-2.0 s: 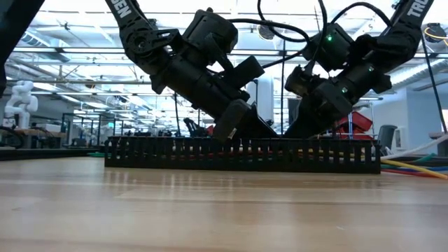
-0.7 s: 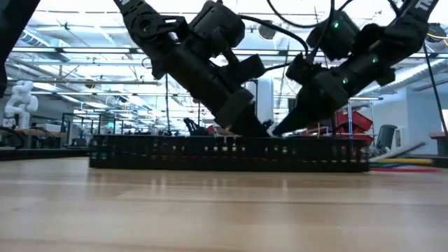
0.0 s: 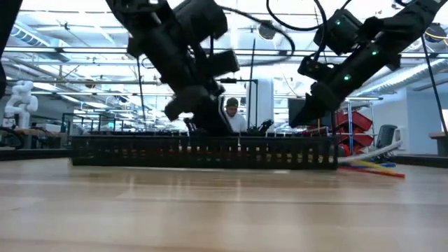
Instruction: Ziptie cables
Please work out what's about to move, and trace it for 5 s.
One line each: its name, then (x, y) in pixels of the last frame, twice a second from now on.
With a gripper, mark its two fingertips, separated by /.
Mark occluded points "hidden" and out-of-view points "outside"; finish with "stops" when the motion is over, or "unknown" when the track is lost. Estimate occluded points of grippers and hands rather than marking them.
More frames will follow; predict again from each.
bundle of coloured cables: (260, 157) (249, 158) stops
long black duct cover: hidden hidden hidden hidden hidden (251, 125) (251, 125) (246, 131) (270, 110) (308, 91) (307, 91)
robot's left gripper: (233, 139)/(233, 140) (225, 120)/(224, 121) (217, 109)/(217, 110) (200, 116)/(202, 119) (197, 114)/(200, 117) (205, 119)/(206, 122) (208, 143)/(208, 148) (212, 140)/(212, 140) (240, 84)/(240, 84) (249, 74)/(249, 74) (249, 73)/(248, 74)
robot's right gripper: (290, 125)/(291, 124) (279, 142)/(280, 141) (272, 156)/(272, 155) (275, 171)/(274, 171) (279, 140)/(279, 140) (288, 104)/(288, 104) (289, 99)/(289, 99) (292, 100)/(292, 100) (309, 61)/(307, 64) (283, 68)/(282, 78) (271, 90)/(271, 100)

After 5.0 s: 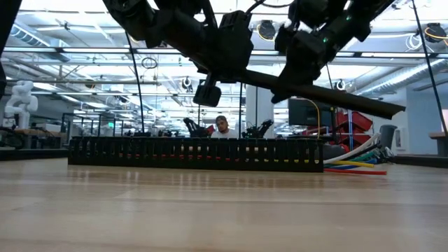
black slotted cable duct: (196, 153) (196, 153) (196, 153) (196, 153) (196, 153) (197, 153) (197, 153) (145, 152) (114, 149) stops
bundle of coloured cables: (249, 158) (249, 158) (249, 158) (249, 158) (249, 158) (249, 157) (249, 157) (190, 156) (159, 152) (159, 149) (159, 153)
long black duct cover: (307, 91) (305, 87) (316, 100) (346, 95) (367, 95) (367, 95) (367, 95) (367, 95) (356, 96) (339, 99) (338, 107)
robot's left gripper: (249, 73)/(248, 74) (248, 74)/(248, 75) (198, 75)/(200, 84) (198, 40)/(200, 38) (278, 90)/(282, 91) (282, 129)/(289, 135) (280, 149)/(288, 156) (231, 157)/(232, 164) (203, 148)/(200, 154) (209, 135)/(208, 143) (225, 147)/(226, 156)
robot's right gripper: (271, 90)/(271, 100) (273, 91)/(272, 98) (296, 109)/(295, 112) (330, 108)/(328, 110) (373, 109)/(364, 112) (371, 108)/(363, 109) (371, 108)/(363, 109) (371, 109)/(362, 110) (340, 103)/(331, 106) (326, 124)/(316, 123) (323, 128)/(314, 126)

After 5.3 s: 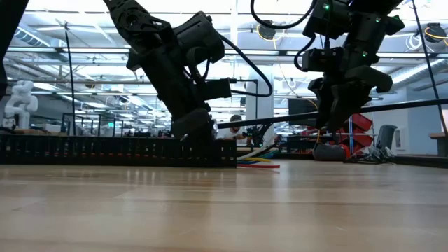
long black duct cover: (337, 112) (329, 125) (322, 132) (322, 125) (324, 127) (323, 141) (328, 150) (329, 152) (331, 154) (335, 154) (339, 161)
robot's right gripper: (327, 130)/(317, 128) (324, 139)/(313, 137) (320, 150)/(310, 146) (319, 134)/(309, 133) (325, 145)/(314, 143) (325, 158)/(314, 156) (327, 159)/(313, 156) (329, 144)/(312, 142) (293, 139)/(284, 132) (288, 162)/(281, 150) (292, 140)/(285, 131)

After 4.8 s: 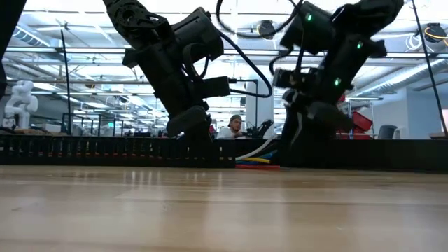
bundle of coloured cables: (158, 155) (158, 155) (158, 155) (161, 155) (169, 153) (167, 157) stops
long black duct cover: (339, 154) (339, 165) (339, 165) (339, 165) (339, 165) (330, 156) (315, 141) (308, 135) (304, 133) (310, 128) (319, 122)
robot's left gripper: (214, 154)/(215, 163) (214, 154)/(215, 163) (214, 154)/(215, 163) (218, 152)/(219, 160) (232, 136)/(234, 140) (223, 138)/(225, 142) (227, 114)/(231, 116) (237, 121)/(240, 122) (237, 123)/(237, 123) (236, 107)/(236, 108) (245, 85)/(244, 86)
robot's right gripper: (287, 156)/(280, 145) (301, 142)/(296, 140) (308, 151)/(306, 149) (317, 168)/(317, 168) (317, 166)/(317, 166) (316, 158)/(316, 158) (306, 131)/(306, 131) (300, 121)/(300, 121) (297, 120)/(297, 120) (295, 78)/(293, 77) (287, 80)/(280, 94)

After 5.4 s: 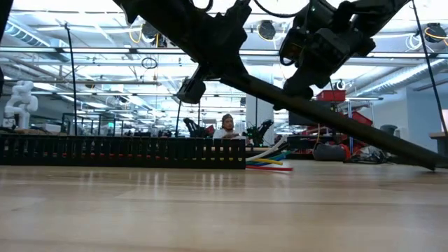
long black duct cover: (326, 117) (324, 116) (335, 123) (340, 126) (337, 134) (329, 130) (329, 129) (331, 128) (332, 128) (331, 130) (330, 132)
robot's left gripper: (248, 80)/(248, 81) (251, 77)/(250, 78) (214, 84)/(212, 91) (216, 115)/(209, 122) (216, 143)/(214, 150) (218, 161)/(220, 169) stops
robot's right gripper: (282, 92)/(273, 107) (281, 96)/(276, 107) (288, 109)/(283, 117) (298, 118)/(291, 122) (304, 132)/(295, 132) (297, 137)/(288, 133) (289, 136)/(282, 133) (289, 130)/(282, 130) (290, 133)/(283, 133) (290, 139)/(282, 139) (288, 140)/(280, 141)

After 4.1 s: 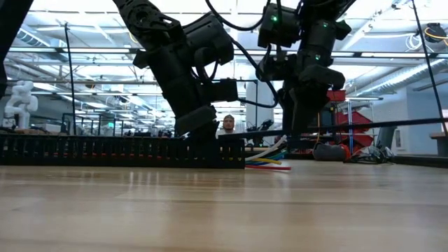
long black duct cover: (333, 128) (331, 130) (329, 133) (328, 143) (325, 151) (321, 153) stops
robot's right gripper: (292, 136)/(285, 137) (290, 141)/(282, 141) (288, 140)/(279, 141) (288, 140)/(278, 140) (284, 142)/(276, 142) (287, 150)/(278, 149) (288, 143)/(278, 143) (282, 112)/(273, 113) (298, 113)/(290, 112) (288, 73)/(286, 71) (296, 94)/(291, 101)

